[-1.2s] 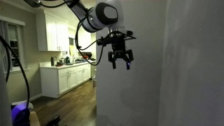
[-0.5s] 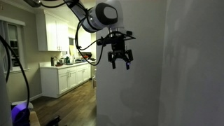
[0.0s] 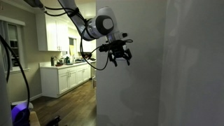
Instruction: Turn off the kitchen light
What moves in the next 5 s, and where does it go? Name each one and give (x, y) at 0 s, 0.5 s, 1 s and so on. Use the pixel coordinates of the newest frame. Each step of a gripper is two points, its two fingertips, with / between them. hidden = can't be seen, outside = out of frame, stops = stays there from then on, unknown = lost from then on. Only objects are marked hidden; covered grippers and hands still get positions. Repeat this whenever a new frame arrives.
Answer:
gripper: (128, 65)/(117, 66) (128, 62)/(118, 63) (123, 60)/(117, 60) (122, 62)/(121, 62) (121, 61)/(120, 61) (118, 58)/(118, 58) (115, 56)/(115, 56) (116, 55)/(116, 55) (116, 55)/(116, 55) (118, 57)/(118, 57) (119, 58)/(118, 58)

